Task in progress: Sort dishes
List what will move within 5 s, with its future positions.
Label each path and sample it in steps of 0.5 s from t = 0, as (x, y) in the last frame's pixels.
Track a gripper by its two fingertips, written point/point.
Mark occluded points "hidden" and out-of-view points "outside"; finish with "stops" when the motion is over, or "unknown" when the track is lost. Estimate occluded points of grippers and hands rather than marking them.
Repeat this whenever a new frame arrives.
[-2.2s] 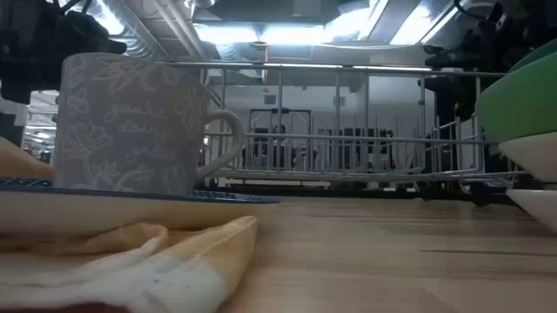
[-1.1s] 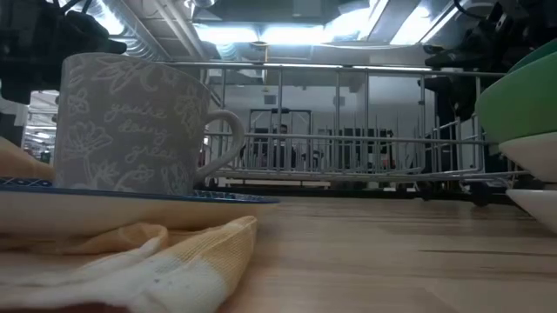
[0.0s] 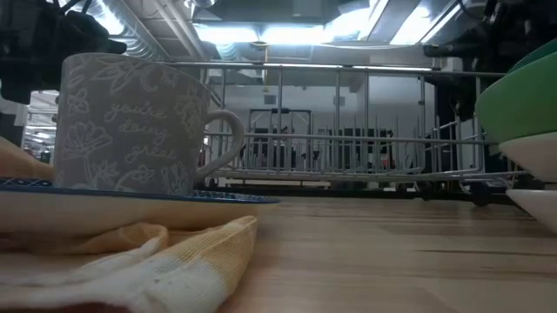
robot's left gripper: (162, 83)/(128, 54) (159, 87)/(132, 40) (151, 90)/(147, 35) outside outside outside outside (87, 17)/outside (72, 97)/(89, 53) (81, 158)/(109, 132) (98, 159)/(129, 130)
robot's right gripper: (424, 51)/(418, 73) (432, 4)/(424, 27) (423, 15)/(417, 37) (420, 20)/(414, 41) (422, 14)/(415, 37) (426, 6)/(417, 29) (426, 6)/(417, 29) outside/(419, 21) outside/(421, 17) stops

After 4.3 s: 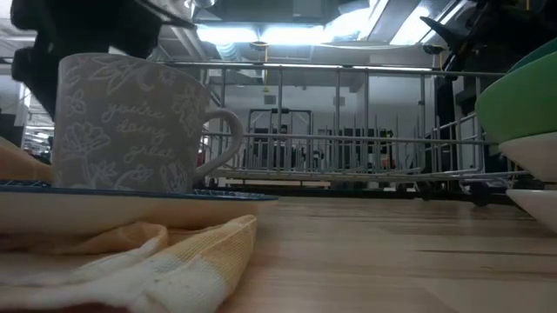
gray floral mug: (135, 126) (142, 125) (149, 124) (139, 100) (129, 70) hidden (167, 0) (151, 37) (134, 102) (116, 152) (110, 165)
robot's left gripper: (71, 140)/(93, 113) (98, 158)/(130, 130) (113, 151)/(135, 122) (120, 137)/(122, 135) outside outside outside (125, 51)/(127, 50) (103, 104)/(105, 104) (84, 154)/(86, 154) (73, 158)/(85, 159)

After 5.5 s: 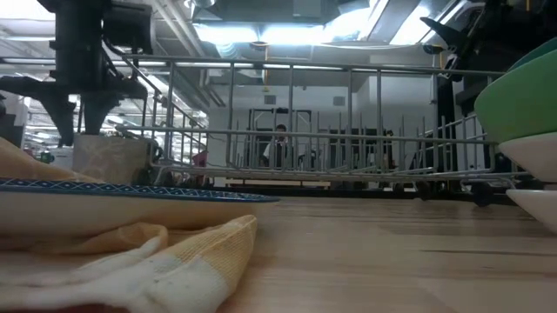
dark green plate: (550, 74) (550, 74) (550, 74) (550, 74) (550, 74) (550, 74) (550, 74) (550, 74) (546, 63) (541, 50) (536, 37)
robot's left gripper: (74, 146)/(93, 146) (83, 111)/(100, 107) (159, 24)/(166, 6) (170, 34)/(176, 18) (173, 42)/(180, 26) (176, 51)/(184, 36) stops
robot's right gripper: outside/(421, 18) outside outside outside outside outside outside outside outside outside outside

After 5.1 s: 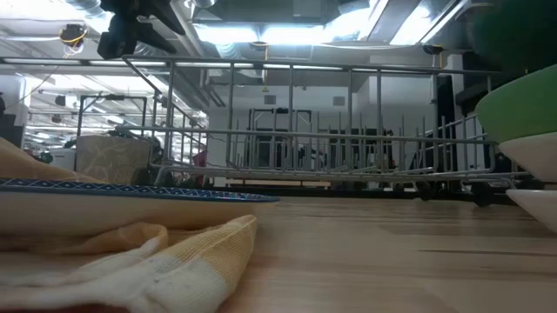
dark green plate: (535, 35) hidden hidden hidden (382, 36) (384, 88) (383, 98) (373, 98) (358, 94) (345, 73) (323, 42)
robot's left gripper: (178, 54)/(186, 39) (179, 56)/(187, 41) (181, 58)/(189, 44) (182, 59)/(189, 45) (184, 61)/(191, 49) (184, 62)/(193, 52) (234, 45)/(242, 34) (270, 44)/(275, 30) (276, 28)/(281, 19) (287, 40)/(292, 34) (291, 14)/(295, 9)
robot's right gripper: outside outside outside outside (427, 26)/(428, 26) (417, 64)/(418, 64) (416, 65)/(416, 64) (408, 65)/(409, 65) (393, 69)/(393, 68) (392, 51)/(392, 51) (371, 38)/(371, 38)

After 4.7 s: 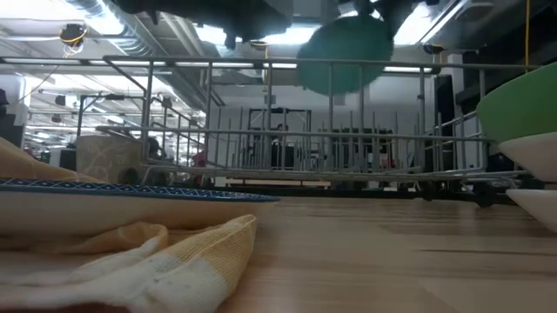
dark green plate: (345, 55) (309, 33) (306, 26) (303, 20) (301, 16) (296, 11) (289, 7) (281, 4) (272, 4) (258, 18) (275, 27)
robot's left gripper: (289, 31)/(293, 24) (292, 18)/(296, 16) (288, 9)/(291, 15) (281, 4)/(282, 16) outside/(284, 1) outside/(281, 8) (275, 12)/(273, 26) (269, 22)/(269, 25) (265, 19)/(265, 20) (264, 11)/(264, 12) outside
robot's right gripper: (390, 40)/(390, 40) (364, 36)/(364, 36) (358, 31)/(359, 31) (357, 28)/(357, 29) (356, 27)/(357, 27) (353, 22)/(354, 22) (339, 16)/(339, 17) (335, 14)/(336, 15) (318, 4)/(328, 14) (323, 21)/(332, 30) (353, 26)/(361, 31)

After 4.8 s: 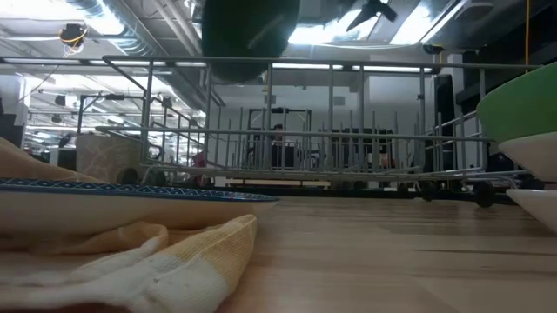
dark green plate: (250, 26) (314, 28) (364, 33) (356, 55) (345, 80) (348, 109) (346, 120) (344, 131) (339, 134) stops
robot's left gripper: outside (290, 1)/outside outside (329, 20)/(330, 18) (333, 45)/(333, 43) (337, 67)/(337, 65) (337, 81)/(338, 80) (330, 94)/(331, 93) (325, 99)/(329, 91) stops
robot's right gripper: (340, 25)/(349, 32) (370, 32)/(378, 34) (386, 40)/(393, 40) (393, 43)/(400, 43) stops

